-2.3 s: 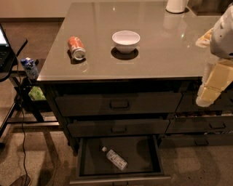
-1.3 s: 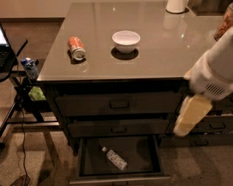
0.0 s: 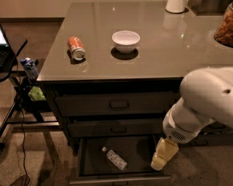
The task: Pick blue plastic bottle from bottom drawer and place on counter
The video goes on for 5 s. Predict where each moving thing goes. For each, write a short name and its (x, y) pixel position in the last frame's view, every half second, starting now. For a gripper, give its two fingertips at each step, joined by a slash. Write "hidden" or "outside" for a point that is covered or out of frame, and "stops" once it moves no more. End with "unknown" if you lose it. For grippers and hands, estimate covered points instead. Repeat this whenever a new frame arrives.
robot gripper: (155, 167)/(167, 124) (149, 172)/(162, 132) (146, 176)/(159, 138) (142, 178)/(156, 141) (137, 178)/(151, 144) (130, 177)/(145, 145) (127, 177)/(143, 146) (124, 176)/(140, 148) (122, 176)/(137, 150) (122, 177)/(137, 151) (121, 177)/(137, 151)

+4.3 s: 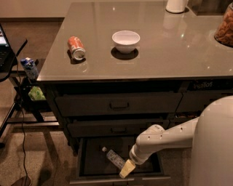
robot gripper: (122, 177)/(137, 150) (121, 177)/(137, 151) (119, 177)/(135, 152) (116, 177)/(132, 153) (113, 176)/(129, 154) (110, 173)/(127, 152) (110, 170)/(126, 151) (109, 169)/(126, 150) (110, 169)/(126, 150) (111, 168)/(125, 151) (113, 166)/(123, 154)

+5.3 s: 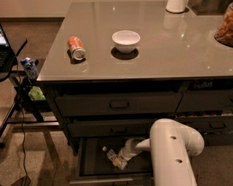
clear plastic bottle with blue label: (116, 159) (116, 159) (117, 159) (123, 160) (129, 160) (131, 160) (137, 158) (142, 153) (145, 146) (146, 144) (151, 145)
robot gripper: (115, 164)/(121, 156) (115, 164)/(122, 156) (115, 165)/(122, 157) (121, 166)/(129, 157) (127, 166)/(135, 158) (129, 166)/(137, 157) (134, 165)/(142, 156) (138, 158)/(147, 150) (141, 151)/(150, 143) (142, 150)/(151, 142) (146, 151)/(156, 143)

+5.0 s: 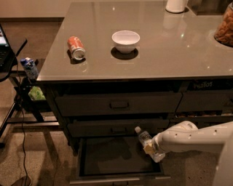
clear plastic bottle with blue label: (151, 145) (159, 144) (161, 141) (163, 137) (166, 132) (167, 126) (167, 124) (170, 115) (175, 107) (178, 97) (178, 85)
robot gripper: (146, 151)/(156, 143) (153, 150)/(164, 141) (156, 148)/(167, 139) (158, 145)/(169, 136) (162, 140)/(174, 130) (163, 135)/(176, 125) (163, 133)/(176, 123) (165, 126)/(180, 116) (169, 118)/(186, 107) (171, 108)/(189, 97) (172, 96)/(189, 85)

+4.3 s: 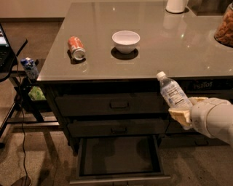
clear plastic bottle with blue label: (178, 101) (178, 89) (179, 77) (178, 68) (176, 64) (174, 61) (170, 57) (163, 53) (161, 52) stops
robot gripper: (171, 112)/(189, 101) (172, 100)/(189, 89) (173, 87)/(189, 77) (173, 78)/(188, 68) (171, 73)/(185, 63) (169, 68)/(182, 59) (164, 64)/(176, 54) (159, 60)/(170, 49) (156, 59)/(167, 48) stops

